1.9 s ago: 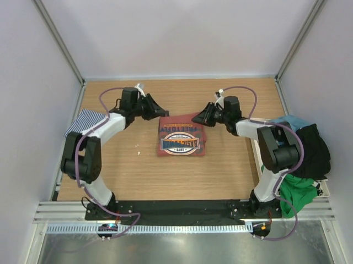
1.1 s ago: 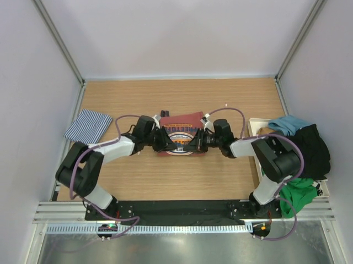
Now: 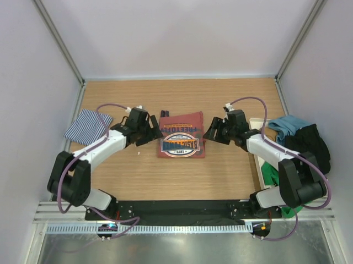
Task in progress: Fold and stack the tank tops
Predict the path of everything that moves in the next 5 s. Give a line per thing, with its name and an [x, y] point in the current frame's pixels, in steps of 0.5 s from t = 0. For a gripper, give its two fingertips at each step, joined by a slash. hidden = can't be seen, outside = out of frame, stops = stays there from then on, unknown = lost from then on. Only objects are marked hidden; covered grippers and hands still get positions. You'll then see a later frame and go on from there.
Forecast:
navy and white striped tank top: [88, 128] [88, 128] [88, 128] [88, 128] [105, 140] [122, 148] [127, 149] [127, 149] [132, 153] [140, 154] [138, 153]
robot's left gripper: [148, 141]/[162, 136] [129, 127]/[140, 122] [104, 120]/[117, 115] [105, 123]/[109, 122] [122, 137]/[122, 137] [134, 163]/[153, 158] [108, 154]/[121, 139] [108, 156]/[119, 140] [113, 159]/[124, 143] [117, 166]/[127, 154] [120, 161]/[125, 154]
robot's right gripper: [204, 137]/[213, 139] [207, 136]/[217, 139] [204, 135]/[213, 138] [203, 137]/[211, 139] [194, 141]/[203, 143] [180, 142]/[189, 142] [149, 147]/[159, 146] [140, 148]/[148, 148] [150, 157]/[150, 157] [157, 153]/[157, 153] [156, 152]/[156, 152]

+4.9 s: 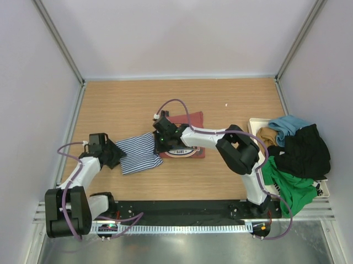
navy and white striped tank top: [138, 153] [138, 153] [137, 151] [135, 140] [157, 129] [172, 129] [182, 134] [182, 131] [182, 133] stops
robot's left gripper: [120, 162]/[125, 154] [120, 159]/[123, 154] [123, 155]/[123, 155] [120, 137]/[120, 137] [140, 127]/[140, 126] [166, 124]/[166, 124] [169, 131]/[170, 131] [168, 124]/[168, 124] [168, 129]/[168, 129] [158, 136]/[168, 132] [156, 137]/[168, 133]
robot's right gripper: [156, 152]/[156, 152] [152, 150]/[158, 149] [151, 149]/[151, 149] [149, 141]/[149, 141] [168, 124]/[169, 124] [196, 128]/[196, 128] [199, 135]/[200, 135] [198, 132]/[198, 132] [198, 136]/[198, 136] [197, 135]/[208, 136] [203, 133]/[214, 135]

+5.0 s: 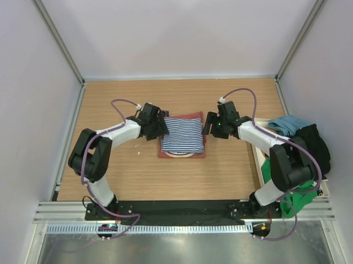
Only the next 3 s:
red printed tank top: [181, 136] [181, 136] [181, 136] [171, 132] [114, 127] [112, 127] [111, 127]
navy and white striped tank top: [183, 135] [183, 135] [183, 135] [172, 132] [114, 124] [111, 123] [111, 123]
robot's left gripper: [157, 137]/[168, 132] [151, 132]/[158, 127] [158, 134]/[163, 130] [154, 128]/[154, 128] [100, 143]/[102, 133] [85, 149]/[86, 134] [132, 136]/[146, 127]
robot's right gripper: [203, 133]/[214, 136] [208, 131]/[216, 133] [208, 132]/[215, 134] [208, 133]/[215, 135] [208, 133]/[214, 135] [207, 133]/[213, 135] [216, 135]/[228, 137]

